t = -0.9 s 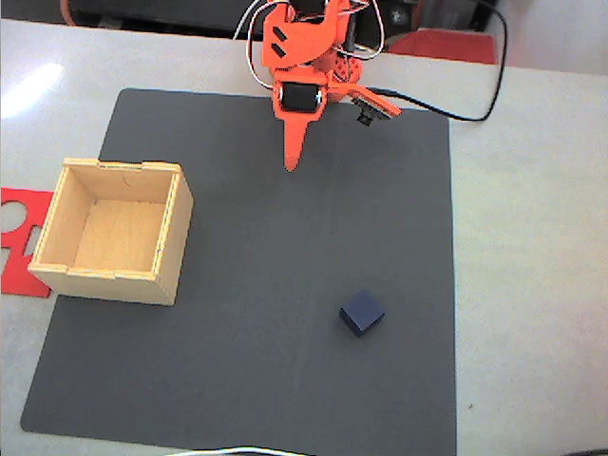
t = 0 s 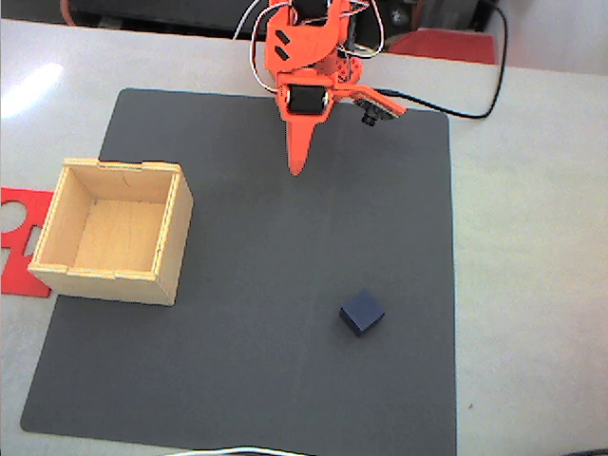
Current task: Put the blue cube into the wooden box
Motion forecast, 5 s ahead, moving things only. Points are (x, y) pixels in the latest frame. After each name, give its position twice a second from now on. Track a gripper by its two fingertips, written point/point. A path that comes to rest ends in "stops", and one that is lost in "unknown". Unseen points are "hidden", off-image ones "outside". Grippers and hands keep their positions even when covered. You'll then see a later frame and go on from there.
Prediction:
dark blue cube: (362, 313) (362, 313) (362, 313) (362, 313) (362, 313) (359, 310) (328, 290) (229, 251) (131, 212) (80, 197) (100, 218)
gripper: (295, 174)/(295, 174) (297, 174)/(297, 174) (274, 198)/(273, 209) (293, 268)/(305, 296) (313, 291)/(337, 325) (342, 292)/(372, 324) (337, 288)/(352, 305) (139, 213)/(136, 230) (100, 189)/(92, 206) (105, 212)/(97, 231) (111, 218)/(105, 237)

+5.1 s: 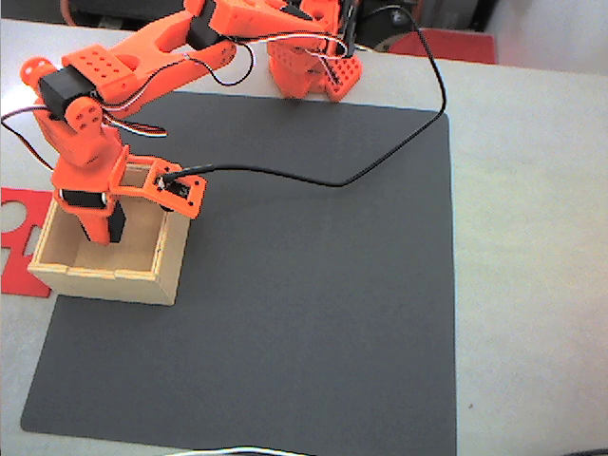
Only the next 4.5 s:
dark blue cube: (105, 222) (107, 225) (110, 231) (111, 241) stops
gripper: (112, 219)/(106, 238) (117, 222)/(113, 242) (118, 224)/(112, 247) (102, 214)/(102, 216) (88, 91)/(88, 91) outside outside (307, 113)/(307, 113) (273, 184)/(273, 184) unknown

